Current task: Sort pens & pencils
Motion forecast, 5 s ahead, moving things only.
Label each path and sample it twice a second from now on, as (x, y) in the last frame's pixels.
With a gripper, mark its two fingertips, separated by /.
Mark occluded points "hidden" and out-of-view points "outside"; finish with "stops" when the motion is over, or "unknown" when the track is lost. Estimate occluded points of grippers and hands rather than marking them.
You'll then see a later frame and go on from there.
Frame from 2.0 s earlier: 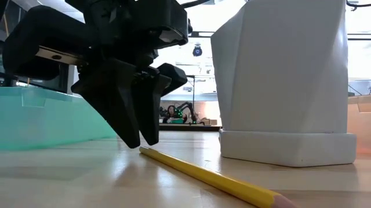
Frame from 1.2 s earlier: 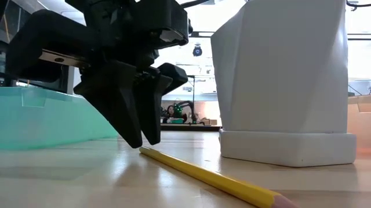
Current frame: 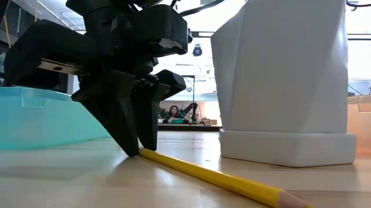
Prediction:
yellow pencil: (226, 181) (244, 165) (201, 147) (189, 150) stops
robot's left gripper: (151, 151)/(137, 154) (146, 149)/(144, 149) (123, 144)/(121, 144) (139, 131)/(137, 131) (145, 115)/(144, 115) (132, 109)/(130, 108) (117, 104)/(115, 103) (119, 105)/(100, 95) (148, 98)/(135, 90) (159, 102)/(145, 100) (160, 117)/(149, 116)

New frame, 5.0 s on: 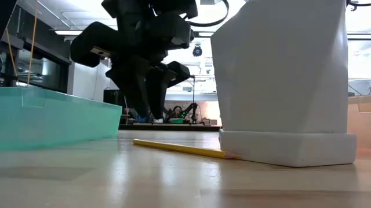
robot's left gripper: (160, 117)/(149, 116) (162, 117)/(152, 117) (156, 124)/(145, 124) (148, 138)/(137, 138) (152, 136)/(141, 137) (150, 139)/(139, 140) (150, 139)/(139, 140) (145, 140)/(134, 141) stops

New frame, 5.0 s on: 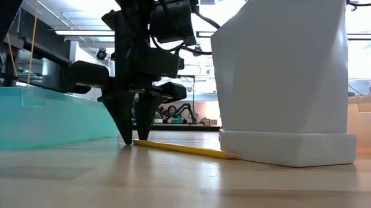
yellow pencil: (187, 150) (187, 150) (186, 150) (186, 150) (186, 140) (186, 135) (187, 138) stops
robot's left gripper: (143, 141)/(132, 142) (143, 143)/(132, 144) (139, 143)/(138, 143) (136, 141)/(135, 141) (150, 126)/(149, 127) (151, 111)/(151, 111) (167, 95)/(167, 95) (166, 96)/(163, 95) (171, 110)/(165, 109) (166, 126)/(162, 126) (168, 128)/(165, 128)

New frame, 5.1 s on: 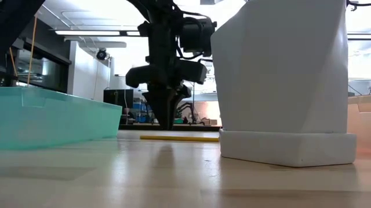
robot's left gripper: (168, 128)/(165, 128) (166, 135)/(163, 136) (169, 135)/(166, 136) (170, 135)/(167, 135) (169, 135)/(166, 135) (167, 138)/(164, 138) (168, 137)/(165, 138) stops

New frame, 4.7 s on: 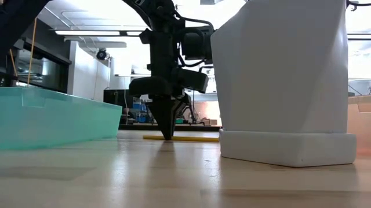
yellow pencil: (189, 139) (189, 139) (196, 119) (203, 100) (211, 78) (219, 49) hidden hidden hidden hidden hidden
robot's left gripper: (169, 137)/(168, 137) (169, 137)/(168, 137) (172, 129)/(172, 129) (182, 112)/(182, 112) (199, 80)/(199, 80) (208, 46)/(208, 46) (215, 12)/(215, 12) outside outside outside outside

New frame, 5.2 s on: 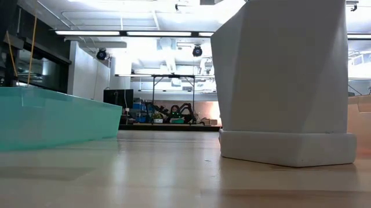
robot's right gripper: outside outside outside outside outside outside outside outside outside outside (305, 11)/(305, 11)

